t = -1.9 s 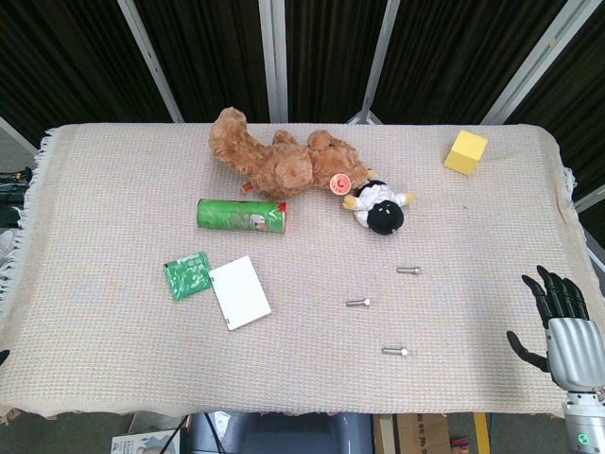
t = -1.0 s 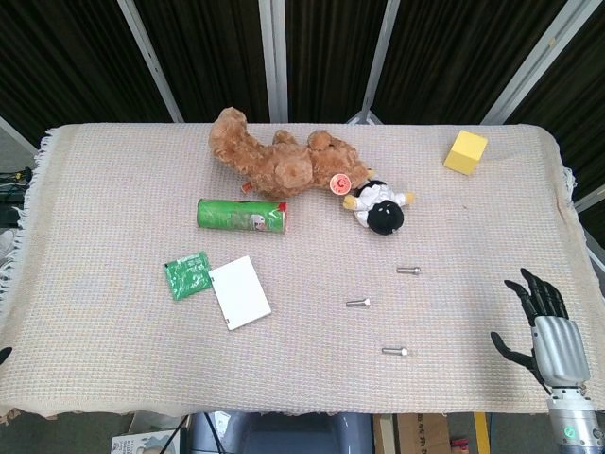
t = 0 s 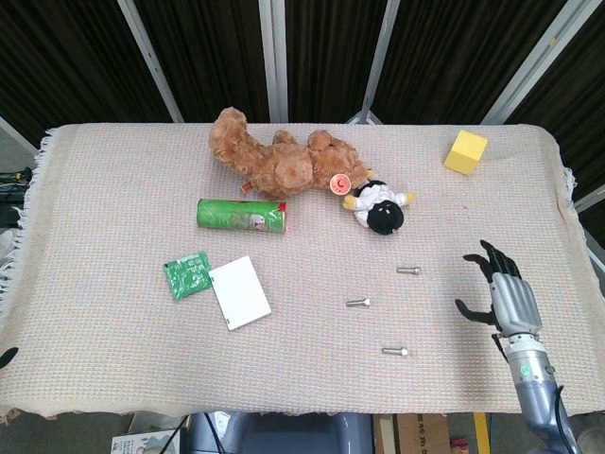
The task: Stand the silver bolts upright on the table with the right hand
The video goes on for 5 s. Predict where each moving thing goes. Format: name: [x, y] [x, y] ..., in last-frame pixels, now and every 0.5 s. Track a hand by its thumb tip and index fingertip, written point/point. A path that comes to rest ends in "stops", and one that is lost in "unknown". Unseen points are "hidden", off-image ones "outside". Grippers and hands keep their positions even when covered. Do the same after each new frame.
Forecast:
right robot hand: [458, 301]/[464, 257] [416, 274]/[420, 245] [405, 274]/[407, 255] [400, 278]/[403, 263] [399, 275]/[401, 264] [399, 274]/[400, 266] [398, 275]/[400, 268] [396, 274]/[398, 267] [396, 270]/[399, 264] [403, 265]/[406, 259] [409, 262]/[412, 255]

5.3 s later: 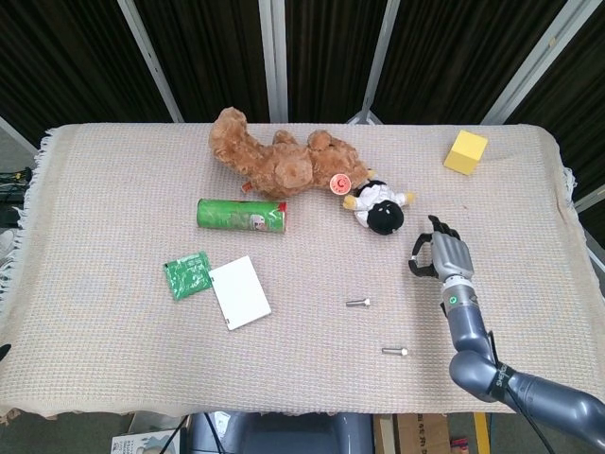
right robot hand: [411, 261]/[414, 254] [413, 262]/[416, 255] [414, 263]/[417, 256] [414, 265]/[417, 258] [416, 266]/[418, 259] [416, 267]/[418, 257] [417, 269]/[417, 251] [412, 281]/[411, 250] [390, 295]/[387, 264] [361, 303]/[358, 279] [352, 304]/[351, 287]

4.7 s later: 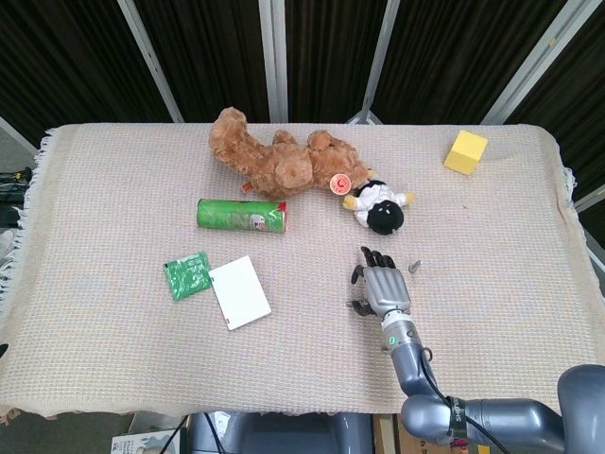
right robot hand: [354, 303]/[353, 283] [350, 305]/[349, 290] [349, 308]/[349, 296] [349, 308]/[350, 297] [350, 307]/[351, 298] [350, 307]/[352, 299] [351, 306]/[354, 300] [352, 305]/[354, 300] [352, 305]/[354, 300] [351, 303]/[353, 297] [351, 302]/[352, 295]

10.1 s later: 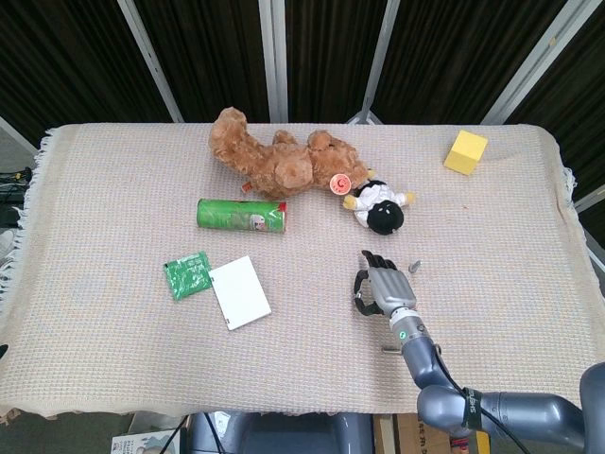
right robot hand: [357, 299]/[356, 292] [358, 298]/[356, 291] [360, 300]/[357, 291] [362, 302]/[359, 292] [364, 303]/[361, 292] [377, 299]/[373, 279] [391, 318]/[386, 286] [392, 335]/[386, 304] [386, 352]/[381, 327] [389, 356]/[386, 337] [394, 358]/[391, 341]

